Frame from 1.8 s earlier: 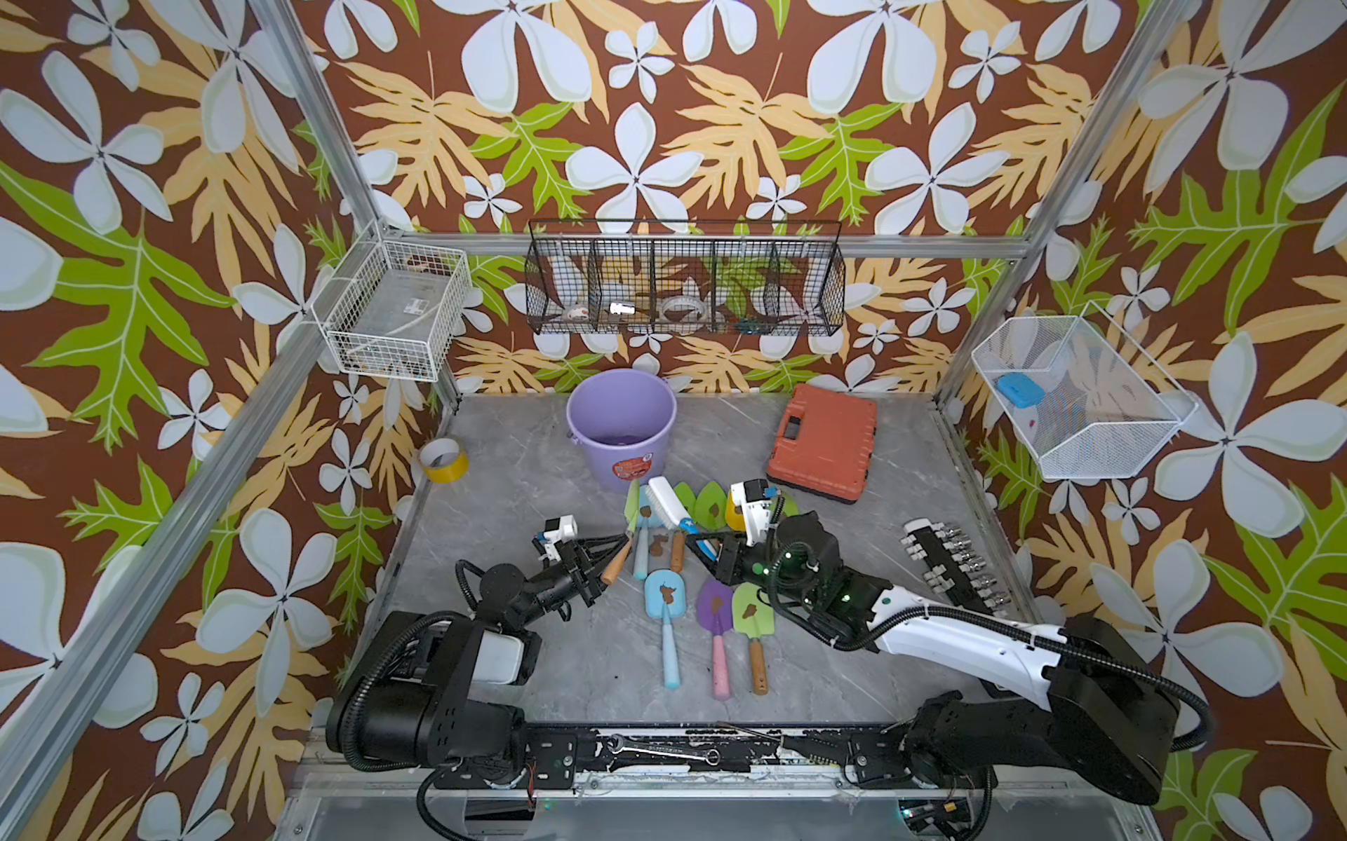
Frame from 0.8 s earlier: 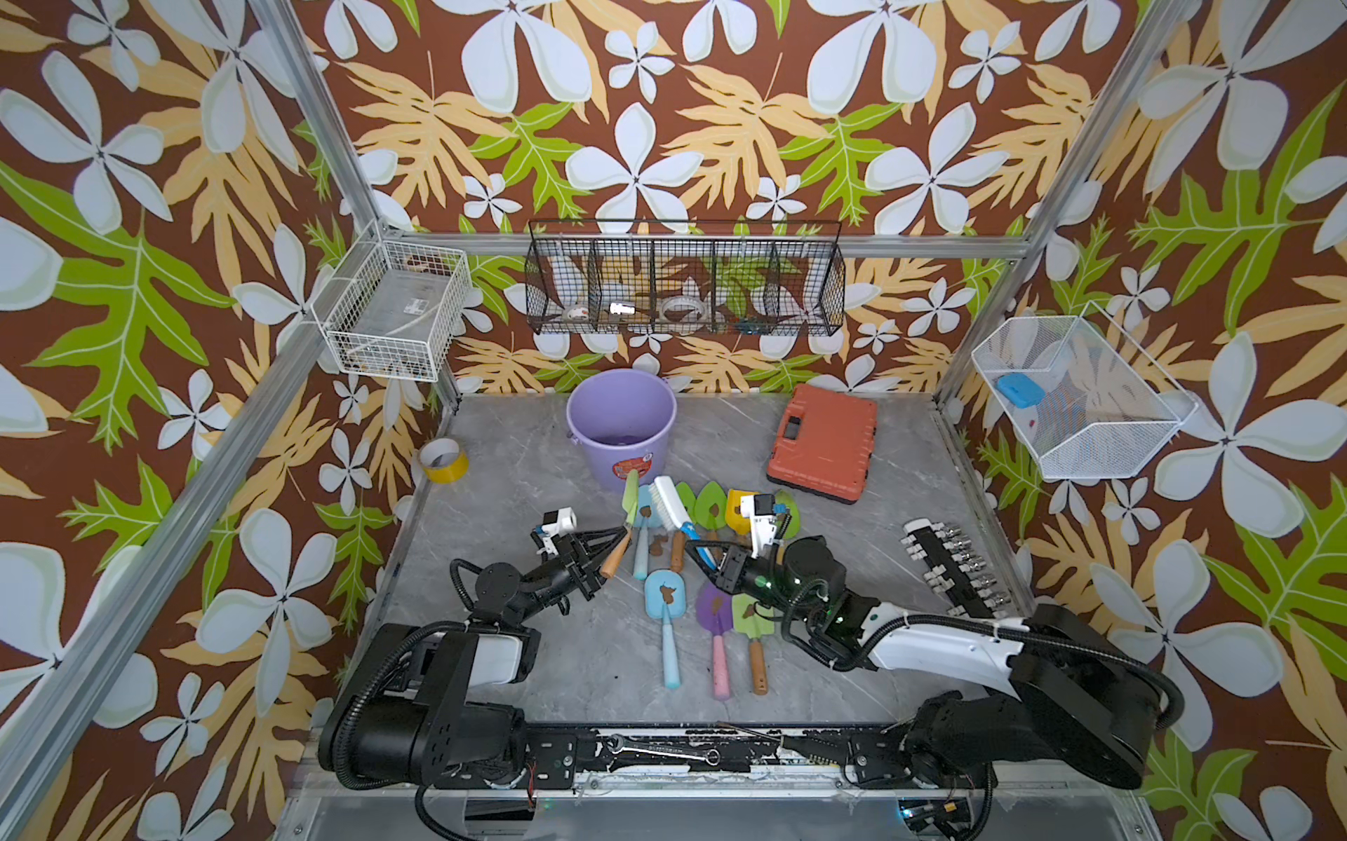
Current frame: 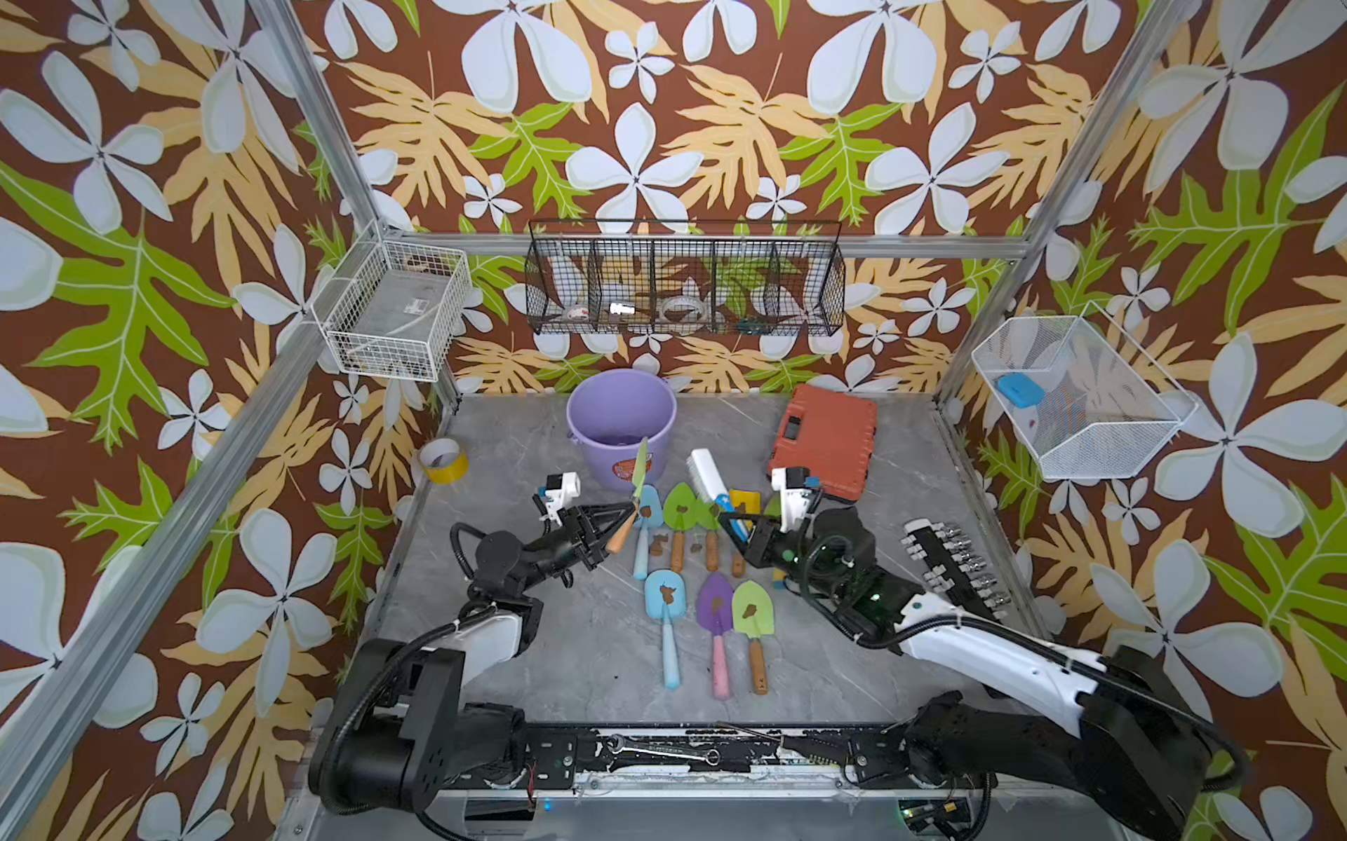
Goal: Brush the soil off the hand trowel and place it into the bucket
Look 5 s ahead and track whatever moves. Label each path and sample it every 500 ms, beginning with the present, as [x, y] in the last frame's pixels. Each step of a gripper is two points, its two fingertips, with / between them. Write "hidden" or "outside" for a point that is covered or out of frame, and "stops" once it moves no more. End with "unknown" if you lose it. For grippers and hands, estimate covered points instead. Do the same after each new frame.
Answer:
white and blue brush: [722, 500] [700, 500] [686, 502] [732, 479] [743, 477] [737, 488] [730, 500] [730, 499] [729, 498] [726, 497] [702, 523]
light green trowel with wooden handle: [631, 498] [644, 503] [652, 507] [629, 441] [627, 427] [627, 432] stops
robot's left gripper: [636, 512]/[634, 506] [655, 517]/[667, 517] [628, 526]/[642, 529] [605, 465]/[618, 466] [608, 415]/[632, 415] [618, 493]/[642, 494] [632, 546]/[658, 545] [627, 556]/[649, 556] [635, 560]/[646, 560] [632, 546]/[645, 546] [629, 582]/[643, 583]
robot's right gripper: [720, 517]/[726, 517] [738, 482]/[747, 480] [678, 524]/[685, 521] [742, 486]/[751, 484] [740, 493]/[749, 493] [742, 503]/[750, 502] [729, 515]/[737, 514] [729, 515]/[737, 513] [727, 515]/[735, 514] [731, 504]/[739, 503] [699, 544]/[707, 538]

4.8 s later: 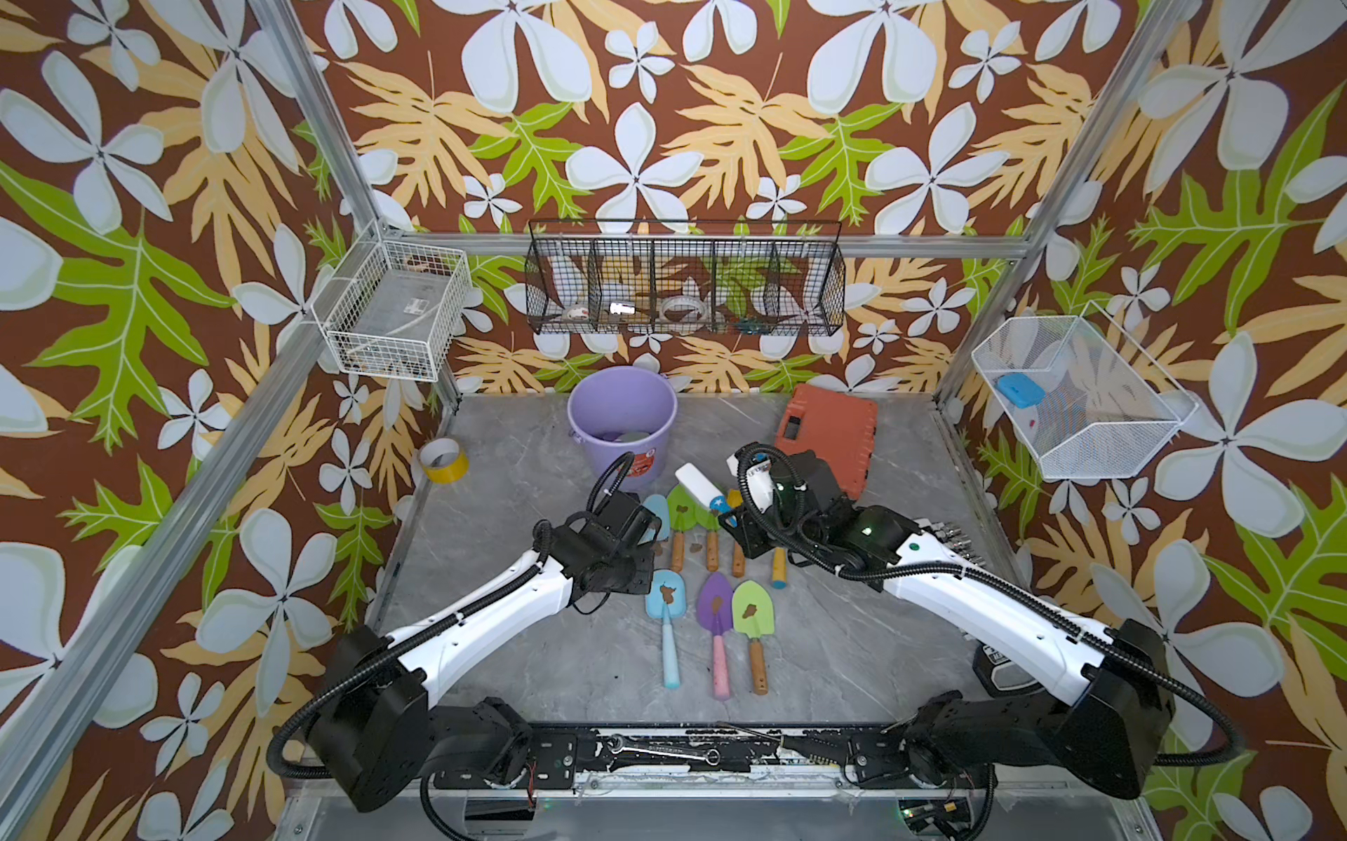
white and blue brush: [718, 505] [678, 551] [680, 551] [676, 553] [675, 552] [683, 537] [691, 522] [700, 508] [709, 493] [711, 505] [710, 524]
robot's left gripper: [631, 573]/[645, 574] [627, 587]/[641, 589] [621, 587]/[634, 589] [620, 584]/[633, 586] [619, 587]/[632, 589] [620, 588]/[634, 590] [621, 586]/[634, 588] [635, 552]/[640, 546] stops
robot's right gripper: [719, 521]/[728, 517] [676, 567]/[683, 560] [679, 556]/[688, 550] [689, 544]/[698, 539] [683, 552]/[691, 546] [668, 565]/[676, 560] [693, 538]/[701, 534] [736, 514]/[743, 513] [714, 509]/[718, 509] [704, 529]/[708, 529] [697, 563]/[702, 564]

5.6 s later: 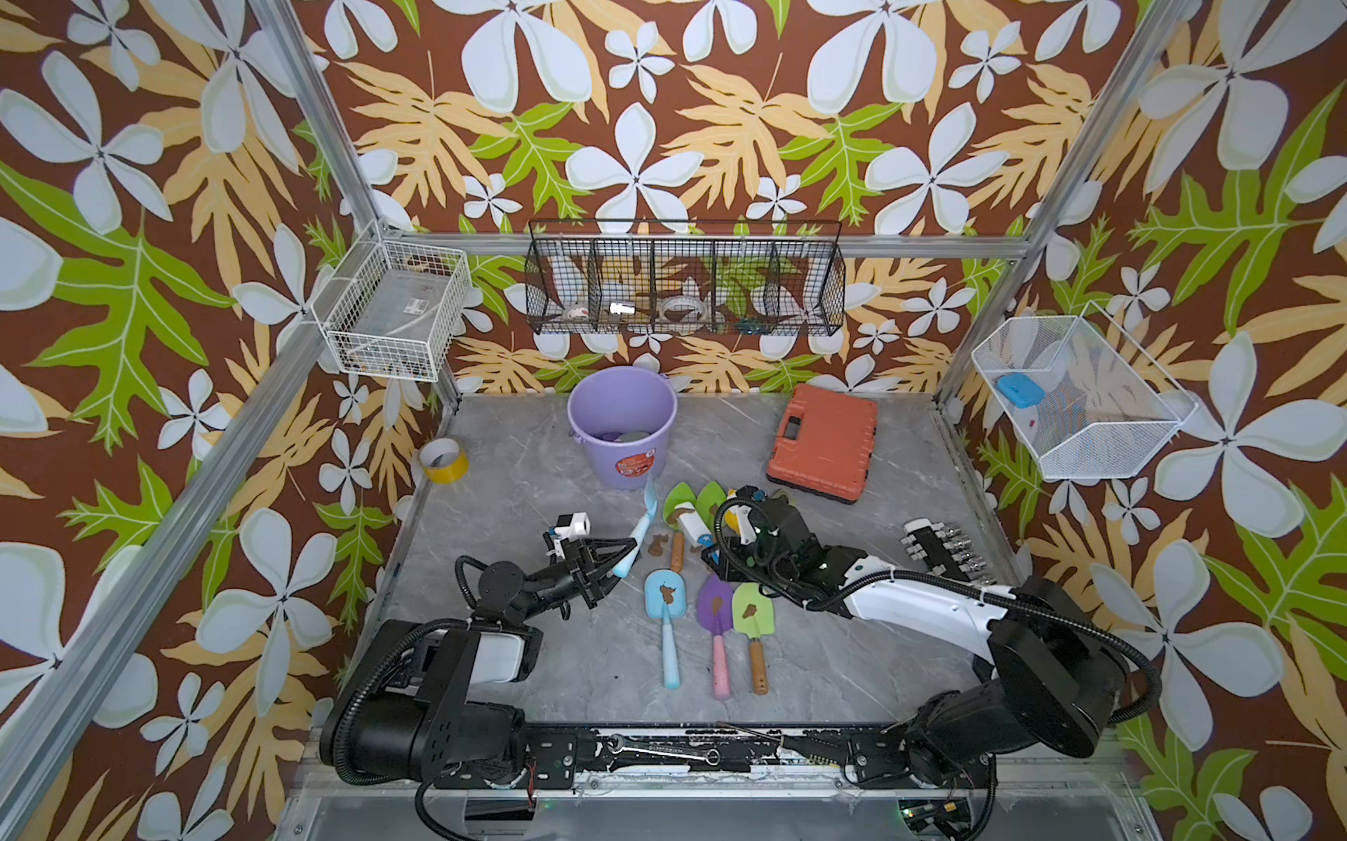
white and blue brush: [709, 547] [676, 551] [688, 553] [709, 524] [688, 518] [686, 509] [694, 517] [738, 507] [754, 498] stops
light blue pointed trowel: [640, 530] [642, 526] [640, 534] [642, 528] [638, 518] [639, 518] [637, 499] [639, 434] [625, 402] hidden hidden
robot's left gripper: [638, 552]/[634, 543] [641, 548]/[638, 539] [641, 559]/[638, 549] [642, 551]/[639, 542] [640, 541]/[636, 532] [640, 542]/[636, 533] [640, 535]/[636, 526] [647, 436]/[648, 429] [626, 436]/[635, 430] [612, 427]/[626, 421] [632, 459]/[649, 457]
robot's right gripper: [702, 554]/[710, 555] [673, 562]/[680, 560] [687, 564]/[695, 562] [707, 540]/[714, 539] [685, 534]/[689, 534] [687, 526]/[692, 527] [682, 545]/[686, 546] [737, 518]/[743, 519] stops

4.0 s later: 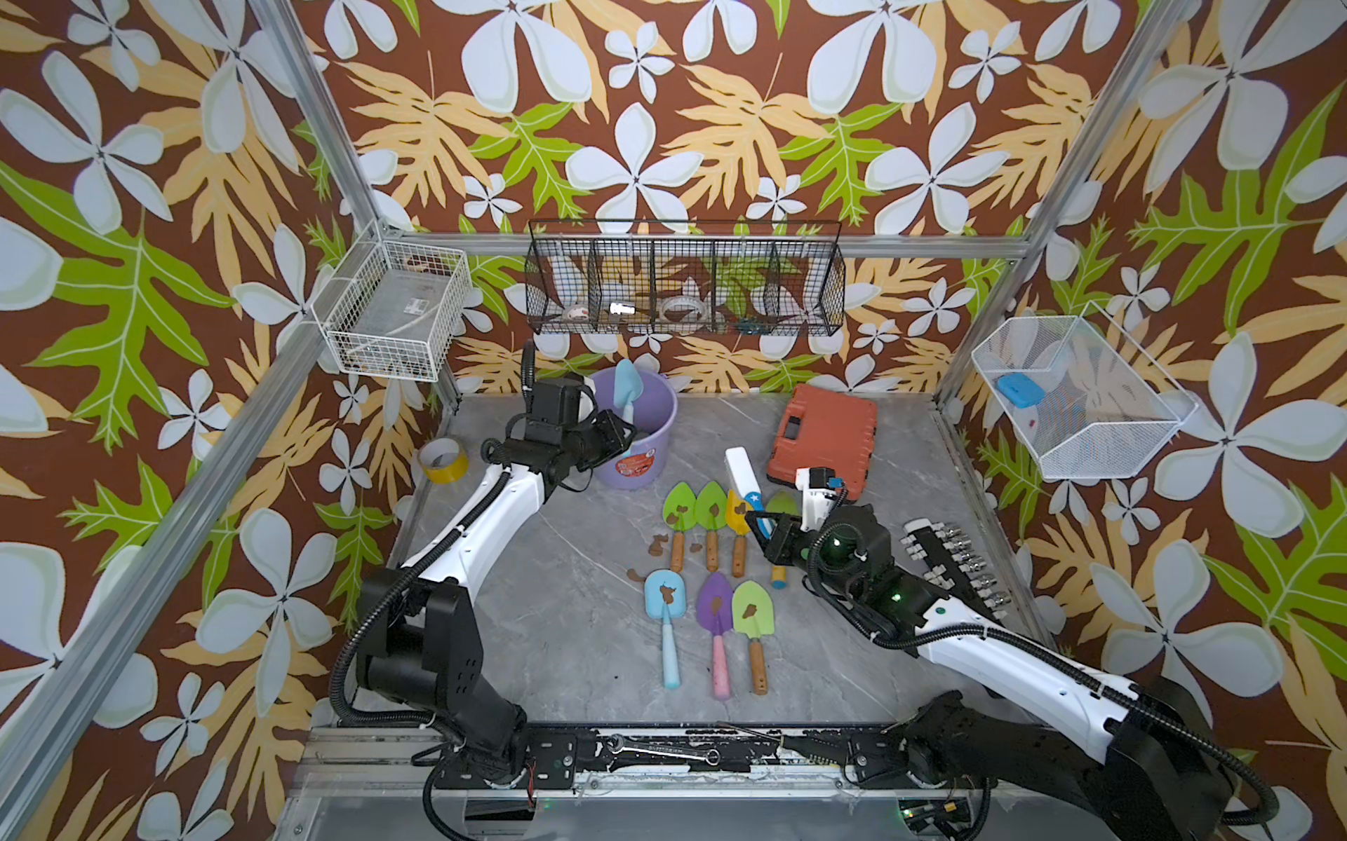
white and blue brush: [754, 498] [754, 501] [754, 504] [757, 523] [756, 528] [752, 528] [748, 528] [720, 542] [690, 570] [687, 563] [691, 547]
light blue pointed trowel: [625, 402] hidden hidden [621, 435] stops
light blue rounded trowel: [667, 624] [667, 624] [667, 624] [667, 624] [667, 624] [668, 620] [669, 615] [654, 594] [639, 579] stops
robot's left gripper: [626, 436]/[635, 430] [612, 427]/[626, 421] [632, 459]/[649, 457] [643, 609]/[673, 611] [658, 650]/[684, 653] [659, 651]/[675, 653] [650, 645]/[662, 648] [622, 597]/[635, 599] stops
robot's right gripper: [747, 515]/[754, 516] [748, 515]/[754, 516] [746, 519]/[753, 520] [758, 542]/[765, 543] [753, 547]/[760, 547] [751, 547]/[759, 547] [745, 546]/[753, 546] [722, 550]/[729, 548] [689, 585]/[695, 581] [693, 557]/[702, 552] [682, 578]/[690, 574]

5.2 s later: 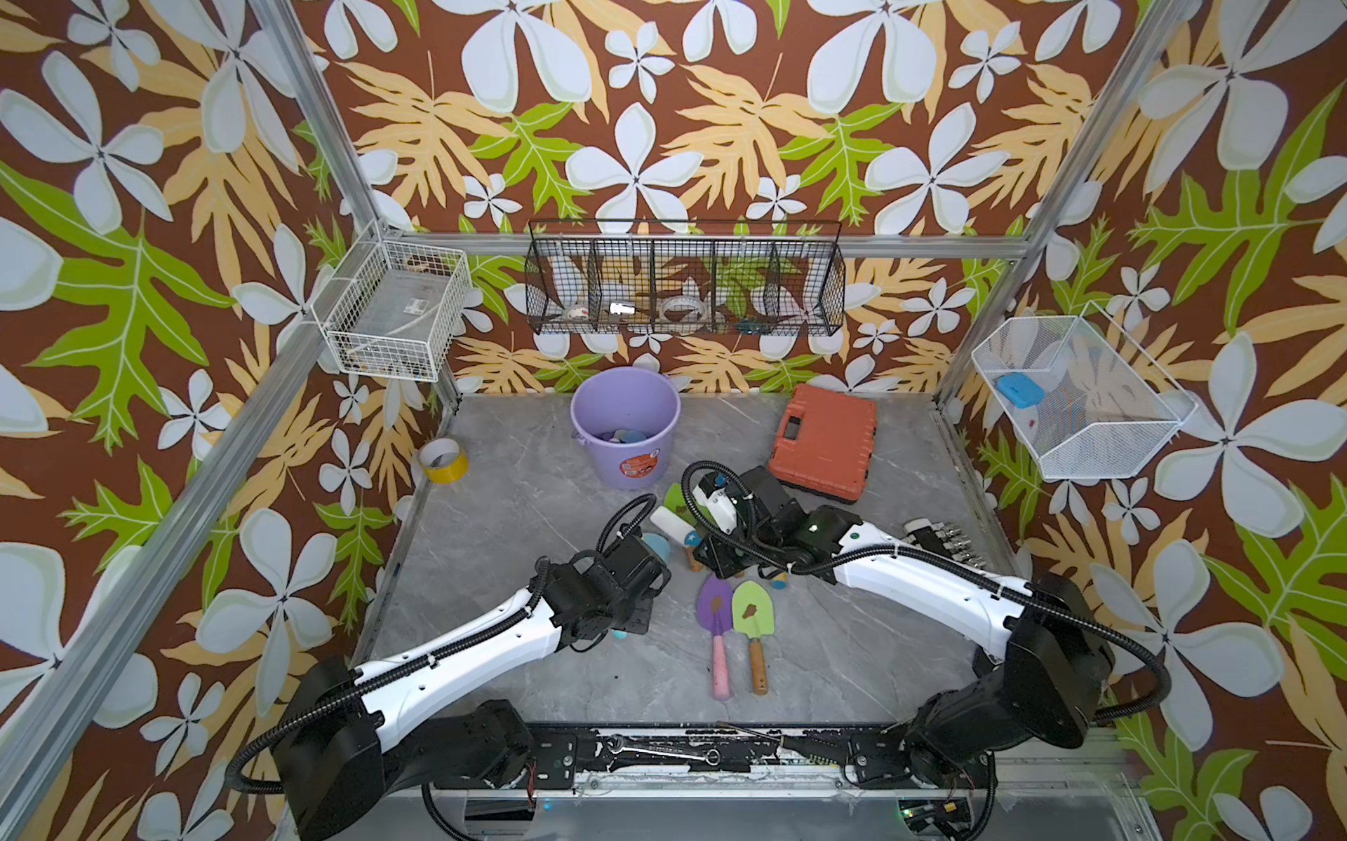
white and blue brush: [692, 540] [680, 561] [735, 505] [730, 498] [714, 526] [711, 529] [708, 533] [699, 537] [690, 540] stops
light blue rounded trowel: [640, 580] [640, 578] [629, 551] [644, 542] [644, 538] stops
robot's left gripper: [626, 602]/[639, 605] [631, 598]/[644, 601] [630, 570]/[637, 566] [645, 560]/[644, 552] [645, 556]/[643, 549] stops
robot's right gripper: [693, 556]/[701, 552] [679, 572]/[686, 569] [734, 524]/[742, 521] [727, 518]/[731, 518] [715, 546]/[718, 545] [704, 553]/[707, 553] [709, 560]/[712, 560] [702, 565]/[708, 566] [696, 543]/[700, 543] [679, 570]/[682, 572] [683, 541]/[685, 542]

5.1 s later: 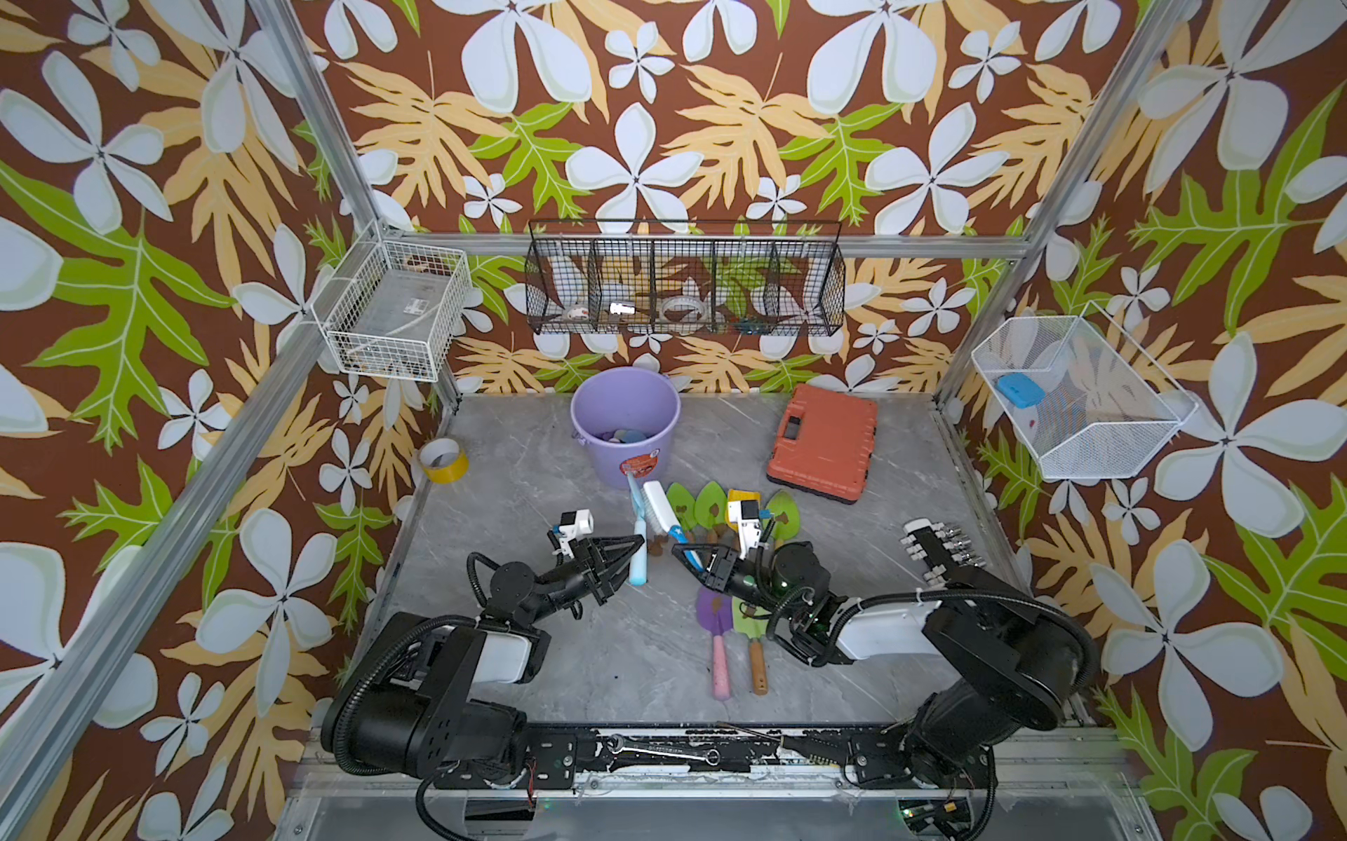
white and blue brush: [676, 534] [711, 512] [735, 492] [741, 494] [754, 504] [785, 528] [785, 536] [782, 538] [775, 538] [754, 534] [699, 593]
light blue rounded trowel: [638, 528] [644, 476] [611, 406] [616, 416] [635, 434] stops
purple trowel with pink handle: [718, 633] [718, 633] [718, 633] [718, 633] [718, 633] [718, 633] [718, 633] [719, 633] [720, 632] [691, 622] [640, 614]
robot's left gripper: [645, 547]/[643, 540] [653, 489]/[652, 484] [615, 435]/[624, 430] [605, 436]/[624, 430] [629, 466]/[657, 464] [682, 617]/[718, 625] [701, 655]/[735, 665] [698, 671]/[724, 679] [695, 669]/[709, 673] [658, 653]/[672, 657] [613, 649]/[627, 653]
robot's right gripper: [674, 549]/[676, 550] [708, 526]/[711, 528] [730, 508]/[735, 509] [737, 514]/[742, 514] [746, 520]/[752, 519] [780, 548]/[787, 549] [782, 554]/[789, 555] [776, 555]/[783, 556] [773, 556]/[780, 557] [749, 548]/[756, 547] [699, 610]/[704, 606]

